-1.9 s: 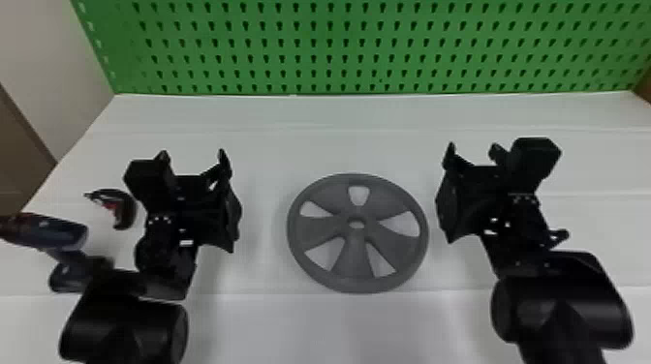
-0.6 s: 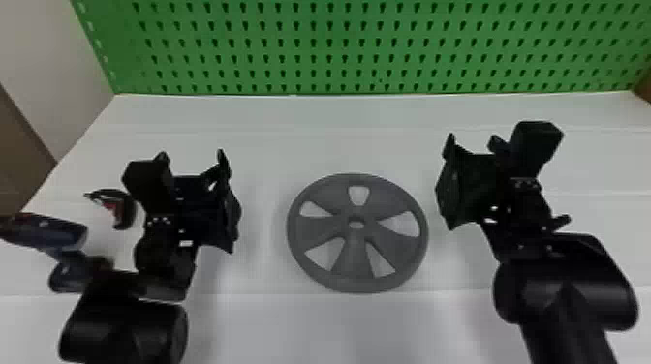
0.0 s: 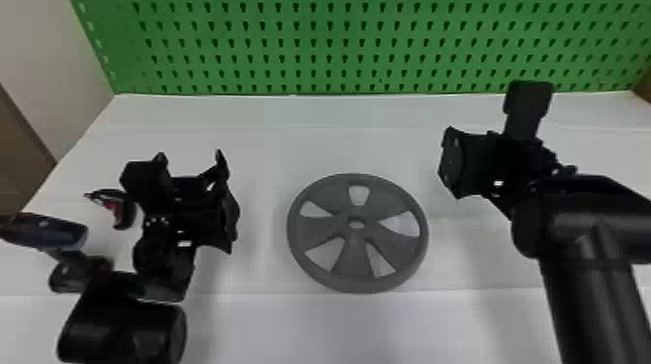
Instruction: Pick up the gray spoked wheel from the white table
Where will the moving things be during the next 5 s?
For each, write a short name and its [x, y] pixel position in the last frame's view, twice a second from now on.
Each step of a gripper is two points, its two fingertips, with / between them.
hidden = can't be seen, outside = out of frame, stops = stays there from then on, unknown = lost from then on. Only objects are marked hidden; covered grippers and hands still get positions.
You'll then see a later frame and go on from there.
robot's right gripper: [449, 133]/[486, 136] [452, 149]/[487, 151] [460, 179]/[495, 181] [461, 188]/[495, 191] [454, 207]/[487, 210] [449, 213]/[481, 219] [460, 214]/[495, 218] [450, 209]/[486, 212] [432, 198]/[470, 199] [427, 199]/[464, 202] [418, 206]/[455, 208]

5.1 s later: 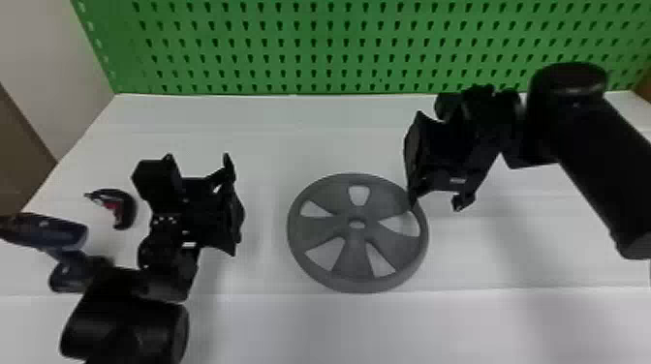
robot's right gripper: [415, 207]/[452, 209] [405, 208]/[441, 207] [397, 207]/[433, 206] [394, 212]/[430, 212] [398, 213]/[431, 212] [406, 218]/[438, 217] [411, 225]/[443, 223] [408, 228]/[441, 226] [408, 229]/[440, 227] [410, 229]/[440, 227] [419, 231]/[430, 230]

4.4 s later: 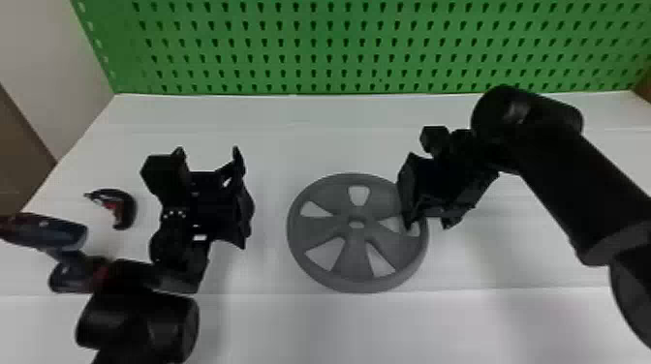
gray spoked wheel: [357, 232] [358, 235] [359, 239] [360, 235] [359, 221] [358, 207] [363, 197] [371, 189] [379, 172] [384, 140] [389, 109]
robot's left gripper: [190, 151]/[240, 151] [190, 151]/[240, 151] [189, 151]/[240, 151] [189, 151]/[239, 150] [188, 152]/[238, 152] [186, 153]/[236, 153] [186, 155]/[236, 155] [185, 156]/[235, 155] [182, 157]/[233, 156] [174, 157]/[226, 156] [171, 157]/[222, 155]
robot's right gripper: [409, 229]/[441, 227] [418, 231]/[430, 230] [420, 235]/[427, 234] [421, 235]/[426, 235] [422, 234]/[427, 234] [423, 207]/[428, 207] [422, 189]/[427, 189] [428, 186]/[433, 186] [445, 155]/[450, 155] [449, 110]/[455, 110] [453, 99]/[458, 100]

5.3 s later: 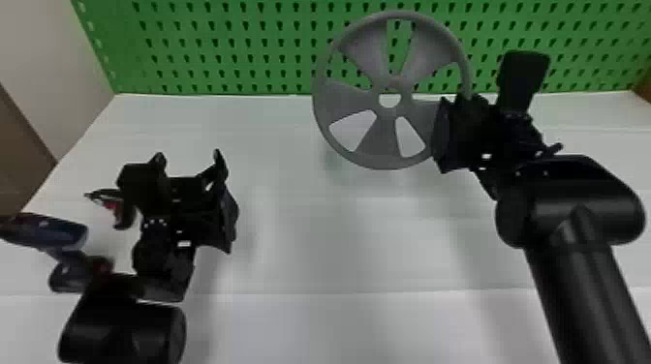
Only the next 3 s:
gray spoked wheel: [393, 90] [390, 107] [390, 123] [391, 128] [389, 130] [384, 130] [384, 131]
robot's left gripper: [170, 156]/[222, 154] [166, 153]/[218, 151] [169, 155]/[221, 153] [171, 152]/[223, 150] [169, 152]/[221, 150] [177, 154]/[228, 152] [183, 155]/[235, 153]
robot's right gripper: [462, 96]/[468, 96] [464, 110]/[469, 110] [464, 127]/[470, 127] [465, 135]/[471, 135] [462, 133]/[468, 133] [458, 133]/[464, 133] [456, 133]/[462, 134]

